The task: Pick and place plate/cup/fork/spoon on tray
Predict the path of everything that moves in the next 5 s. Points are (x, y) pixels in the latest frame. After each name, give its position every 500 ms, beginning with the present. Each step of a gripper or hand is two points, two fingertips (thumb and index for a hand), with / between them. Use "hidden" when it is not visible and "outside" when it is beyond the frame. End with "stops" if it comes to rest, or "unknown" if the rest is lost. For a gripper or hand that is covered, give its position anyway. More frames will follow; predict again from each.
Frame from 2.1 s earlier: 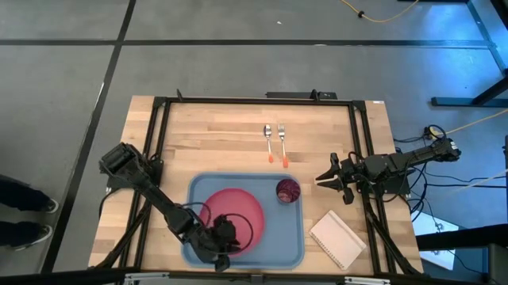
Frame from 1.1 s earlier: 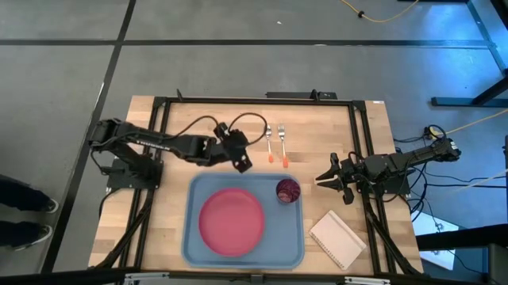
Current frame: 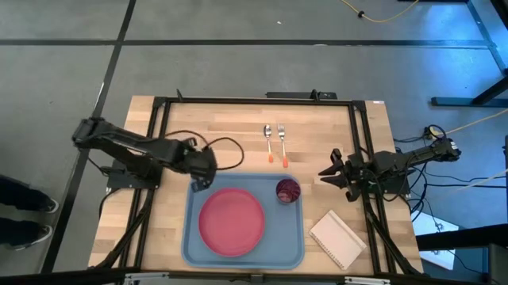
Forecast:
robot's left gripper: (203, 164)/(204, 168) (204, 172)/(204, 175) (204, 166)/(204, 170) (206, 155)/(206, 158) stops
robot's right gripper: (321, 179)/(319, 174) (323, 177)/(322, 172) (324, 176)/(322, 171) (328, 173)/(327, 167) (328, 153)/(327, 147) (326, 116)/(329, 112) (309, 120)/(313, 118) (290, 117)/(293, 115) (283, 137)/(287, 135) (281, 138)/(285, 136) (282, 144)/(286, 142)

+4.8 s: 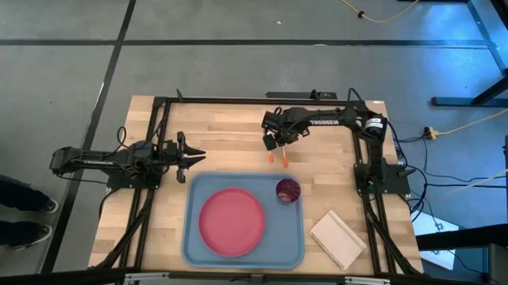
fork with orange handle: (283, 146) (283, 146) (283, 146) (283, 146) (285, 143) (287, 131) (280, 149) (273, 194) (269, 226) (270, 237) (272, 237)
hand on the left: outside outside outside (29, 26)/(31, 19) outside (220, 11)/(225, 16) outside outside outside outside outside
robot's right gripper: (281, 143)/(285, 141) (279, 144)/(283, 142) (280, 145)/(284, 143) (280, 145)/(282, 144) (282, 140)/(282, 140) (283, 128)/(283, 128) (278, 144)/(278, 143) (268, 196)/(269, 196) (266, 227)/(267, 227) (269, 236)/(270, 236) (273, 233)/(274, 233)

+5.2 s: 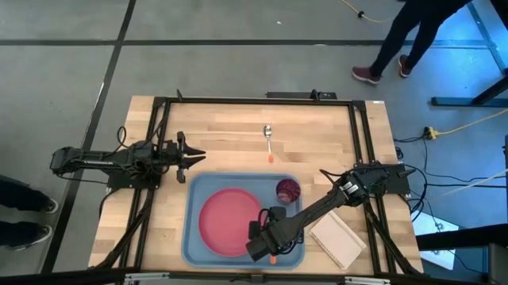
hand on the left: outside outside outside (208, 2)/(204, 4) outside (34, 105)/(29, 112) (20, 175)/(13, 183) outside outside outside outside
hand on the right: outside outside (338, 32)/(333, 40) (297, 34)/(297, 41) (214, 64)/(214, 73) (160, 56)/(162, 63) (91, 79)/(96, 84) outside outside outside outside
robot's right gripper: (274, 232)/(275, 232) (278, 230)/(279, 230) (276, 231)/(278, 232) (273, 230)/(275, 230) (273, 230)/(275, 230) (273, 230)/(275, 230) (272, 230)/(276, 230) (266, 221)/(270, 221) (262, 194)/(267, 193) (260, 163)/(264, 162) (268, 155)/(272, 154)

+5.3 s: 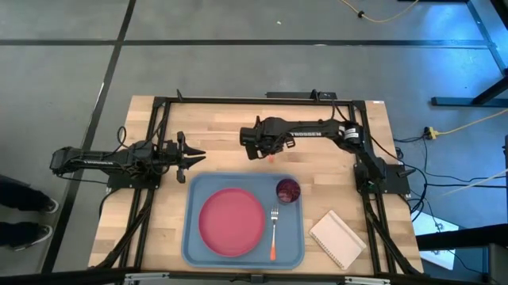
robot's right gripper: (268, 152)/(272, 151) (266, 147)/(269, 146) (266, 145)/(269, 145) (266, 146)/(268, 145) (258, 137)/(258, 137) (263, 184)/(264, 184) (270, 227)/(270, 227) (274, 235)/(274, 235) (287, 240)/(287, 240) (289, 233)/(289, 233) (288, 232)/(288, 232)

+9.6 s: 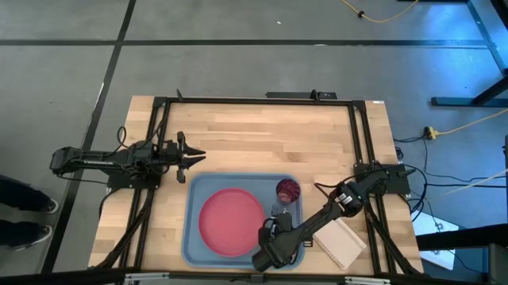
robot's right gripper: (286, 233)/(290, 233) (291, 237)/(295, 237) (290, 236)/(294, 237) (288, 237)/(292, 237) (287, 238)/(291, 238) (279, 238)/(283, 238) (273, 233)/(276, 233) (260, 212)/(263, 210) (264, 186)/(266, 184) (269, 183)/(271, 181) (271, 199)/(273, 197)

